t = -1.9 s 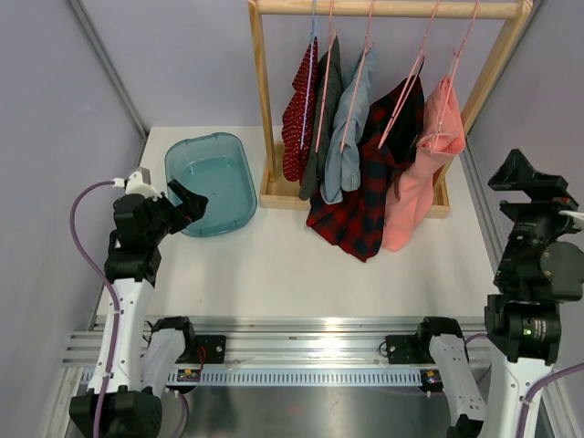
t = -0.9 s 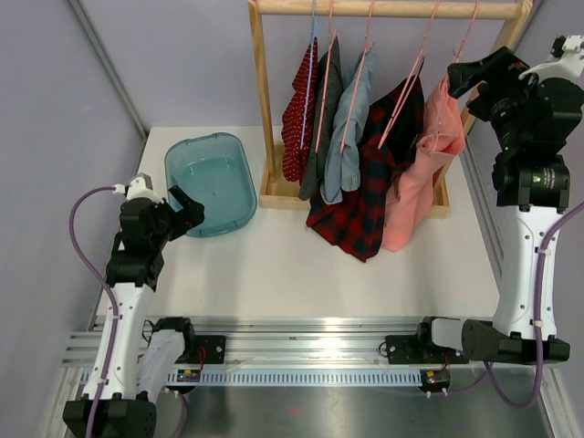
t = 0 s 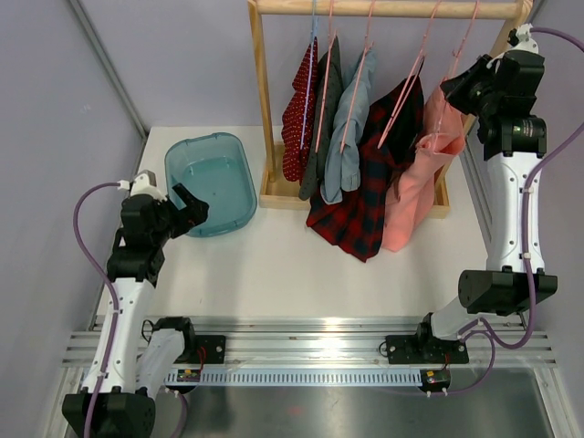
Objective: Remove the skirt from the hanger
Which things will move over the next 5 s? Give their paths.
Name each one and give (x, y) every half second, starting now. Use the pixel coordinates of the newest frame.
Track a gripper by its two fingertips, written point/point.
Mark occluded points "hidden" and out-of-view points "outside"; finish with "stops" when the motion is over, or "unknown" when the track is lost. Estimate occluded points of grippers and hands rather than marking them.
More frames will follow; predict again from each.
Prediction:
pink skirt: (422, 171) (430, 174) (432, 211) (422, 226) (426, 219) (420, 222) (412, 244) (428, 269) (374, 234) (241, 228) (212, 131)
red and black plaid skirt: (370, 173) (371, 175) (380, 175) (381, 175) (381, 175) (380, 175) (378, 175) stops
pink wire hanger: (451, 82) (468, 94) (471, 131) (466, 148) (464, 149) (460, 152) (474, 155) (496, 155) (449, 185) (392, 240) (402, 215)
robot's left gripper: (180, 218)/(206, 204) (237, 127)/(271, 139) (388, 207)/(412, 242) (421, 207)/(442, 244) (434, 225)/(445, 246) (440, 238)/(440, 238) (422, 262)/(422, 263) (441, 312)/(441, 312) (353, 241)/(353, 241) (199, 121)/(200, 122) (163, 33)/(163, 33)
robot's right gripper: (445, 86)/(445, 86) (461, 93)/(461, 93) (468, 133)/(468, 133) (461, 151)/(461, 151) (461, 148)/(461, 148) (445, 154)/(445, 154) (472, 162)/(472, 162) (500, 156)/(500, 156) (460, 193)/(460, 193) (439, 258)/(439, 258) (426, 214)/(426, 214)

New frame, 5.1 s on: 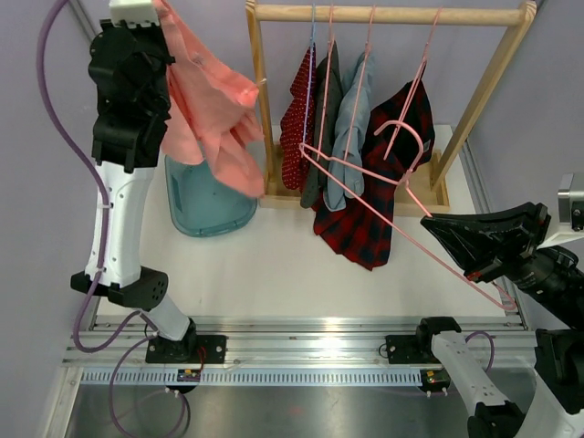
pink skirt: (206, 100) (184, 113) (200, 164) (204, 184) (199, 184) stops
red and black plaid skirt: (375, 177) (375, 177) (375, 177) (375, 177) (375, 177) (375, 177) (375, 177) (375, 177) (376, 177) (392, 177) (408, 194)
pink wire hanger: (406, 206) (437, 186) (494, 142) (488, 110) (472, 81) (476, 84) (468, 78) (476, 82) (474, 80) (476, 76) (475, 73)
pink wire hanger: (412, 88) (412, 88) (412, 88) (412, 88) (412, 88) (412, 88) (412, 88) (412, 88) (409, 88) (424, 89) (445, 114)
robot's left gripper: (140, 21)/(141, 21) (169, 61)/(169, 61) (178, 119)/(212, 111) (169, 160)/(207, 153) (192, 201)/(226, 199) (194, 201)/(228, 200) (196, 201)/(231, 201) (201, 202)/(235, 203) (202, 202)/(236, 203) (260, 141)/(299, 157) (381, 186)/(406, 217)
robot's right gripper: (427, 212)/(427, 212) (434, 198)/(434, 198) (503, 158)/(503, 158) (490, 110)/(490, 110) (473, 78)/(473, 78) (470, 87)/(487, 95) (451, 57)/(490, 70) (394, 84)/(424, 92) (402, 97)/(402, 97) (415, 97)/(415, 97) (443, 126)/(443, 126)

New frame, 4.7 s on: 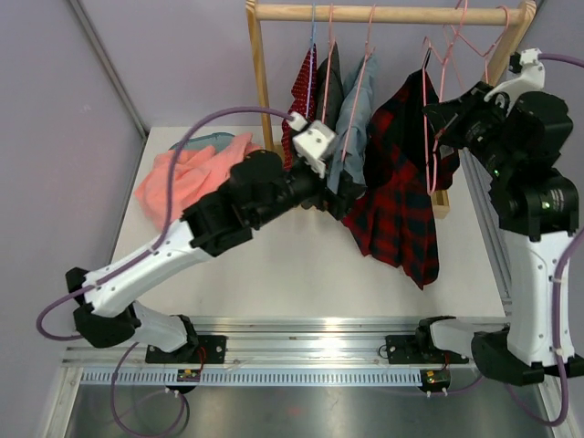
red and black plaid skirt: (404, 181) (412, 205) (410, 216) (404, 217) (423, 238) (367, 216) (277, 215) (226, 165) (208, 128) (208, 148) (208, 156)
light blue denim skirt: (350, 133) (352, 130) (351, 130) (351, 130) (351, 130) (352, 129) (356, 124) (356, 123) (353, 125) stops
pink wire hanger: (476, 73) (475, 73) (474, 73) (476, 75) (476, 77) (477, 81) (475, 83) (471, 82) (468, 79) stops
pink wire hanger: (438, 99) (452, 128) (440, 132) (438, 141) (442, 137) (431, 152) (397, 193) (381, 218) (383, 222) (436, 145) (443, 96)
robot's left gripper: (333, 157)/(365, 185) (402, 191)/(424, 224) (426, 222)/(430, 232) (428, 227)/(428, 228) (450, 299)/(450, 300) (353, 261)/(353, 262) (216, 141)/(217, 142) (172, 57)/(173, 58) (137, 37)/(137, 37) (154, 117)/(191, 112) (159, 176)/(198, 172)
robot's right gripper: (429, 108)/(429, 108) (444, 141)/(444, 141) (428, 149)/(428, 149) (427, 153)/(427, 153) (433, 145)/(433, 145) (430, 157)/(430, 157) (407, 236)/(407, 236) (396, 247)/(396, 247) (390, 246)/(390, 246) (430, 159)/(430, 159) (434, 103)/(434, 103)

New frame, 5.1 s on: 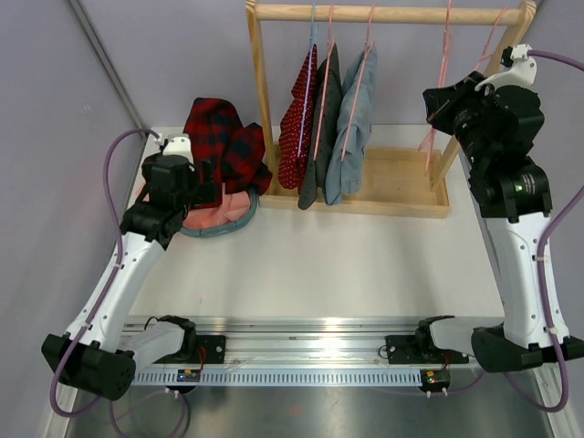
light blue denim skirt: (352, 128) (355, 127) (352, 129) (352, 128) (350, 129) (355, 130) (373, 126) (390, 153) (396, 159) (391, 162) (389, 164)
pink wire hanger: (465, 78) (461, 78) (466, 80) (467, 80) (469, 80) (469, 80) (469, 80) (475, 82) (478, 82) (478, 81) (477, 76)
pink wire hanger: (439, 87) (424, 80) (406, 84) (416, 84) (410, 84) (419, 84) (417, 86) (420, 84) (420, 81) (414, 78) (414, 77)
pink wire hanger: (359, 84) (360, 84) (358, 86) (358, 86) (358, 86) (359, 88) (391, 91) (416, 115) (421, 122) stops
robot's left gripper: (168, 188)/(205, 185) (178, 193)/(213, 192) (181, 194)/(216, 192) (182, 195)/(217, 194) (182, 195)/(217, 194) (183, 194)/(218, 194) (253, 149)/(290, 168) (351, 219)/(371, 254) (382, 233)/(384, 237) (362, 233)/(372, 249) (362, 230)/(378, 259)
robot's right gripper: (430, 93)/(430, 93) (416, 90)/(416, 90) (417, 86)/(449, 102) (369, 67)/(395, 76) (348, 89)/(367, 96) (348, 100)/(348, 100) (375, 100)/(375, 100) (398, 130)/(398, 130) (405, 137)/(405, 137) (400, 138)/(400, 138) (400, 138)/(400, 138)

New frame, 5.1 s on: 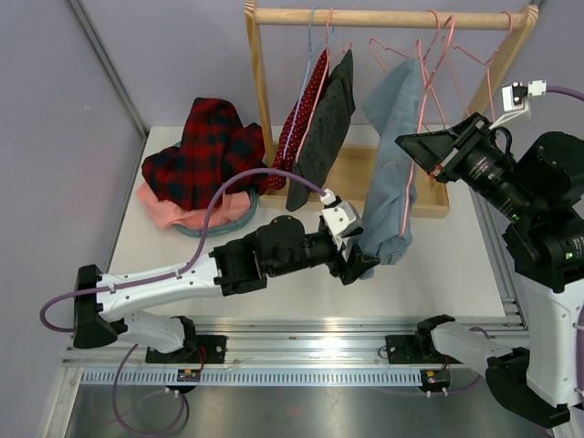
light blue denim skirt: (390, 164) (390, 173) (384, 207) (366, 225) (347, 258) (331, 302) (327, 289) (303, 240) (239, 179) (227, 154) (225, 159)
dark grey dotted skirt: (325, 129) (327, 128) (324, 129) (326, 128) (327, 120) (329, 109) (328, 120) (329, 113) (328, 121) stops
pink wire hanger: (414, 77) (411, 76) (411, 76) (418, 77) (428, 74) (434, 69) (441, 71) (434, 71) (440, 73) (440, 73) (434, 73)
pink wire hanger: (421, 123) (418, 124) (397, 119) (393, 106) (396, 84) (397, 63) (396, 69) (394, 74) (398, 75) (401, 77) (403, 77)
pink wire hanger: (319, 85) (321, 85) (319, 85) (320, 85) (322, 79) (324, 69) (323, 75) stops
robot's left gripper: (364, 232)/(380, 260) (375, 247)/(375, 247) (362, 299)/(363, 300) (349, 337)/(350, 338) (321, 383)/(322, 384) (322, 380)/(322, 380) (327, 335)/(327, 336) (260, 176)/(261, 177) (189, 54)/(190, 54) (167, 135)/(200, 133) (196, 157)/(232, 155)
robot's right gripper: (401, 138)/(401, 138) (402, 140)/(402, 140) (385, 133)/(385, 133) (374, 122)/(374, 122) (395, 54)/(395, 54) (385, 61)/(385, 61) (380, 84)/(380, 84) (373, 93)/(388, 114) (384, 122)/(402, 134) (380, 121)/(394, 130) (322, 82)/(344, 90)

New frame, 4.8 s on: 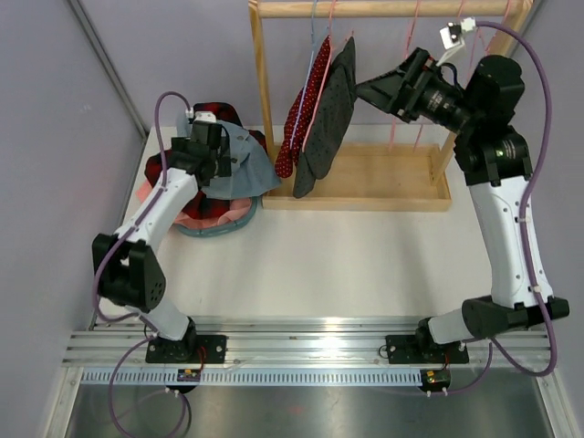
dark grey dotted skirt: (328, 118) (324, 127) (326, 116) (336, 123) (362, 129) (371, 132) (359, 188) (335, 260) (311, 261) (253, 195) (199, 149)
pink wire hanger: (323, 76) (321, 78) (322, 77) (340, 80) (374, 89) (398, 100) (389, 96) (378, 84) (368, 75) (364, 75) (363, 78)
robot's left gripper: (184, 170)/(217, 168) (200, 186)/(235, 186) (208, 197)/(243, 198) (235, 189)/(270, 200) (323, 204)/(350, 234) (364, 215)/(365, 216) (347, 272)/(347, 273) (307, 352)/(307, 352) (288, 259)/(288, 259) (221, 133)/(222, 133) (171, 35)/(171, 35)
robot's right gripper: (354, 89)/(370, 97) (312, 95)/(336, 103) (311, 102)/(312, 102) (331, 104)/(331, 104) (366, 115)/(366, 115) (382, 130)/(382, 130) (377, 125)/(377, 125) (377, 108)/(377, 108) (361, 86)/(361, 86) (348, 103)/(352, 106) (348, 128)/(368, 140)

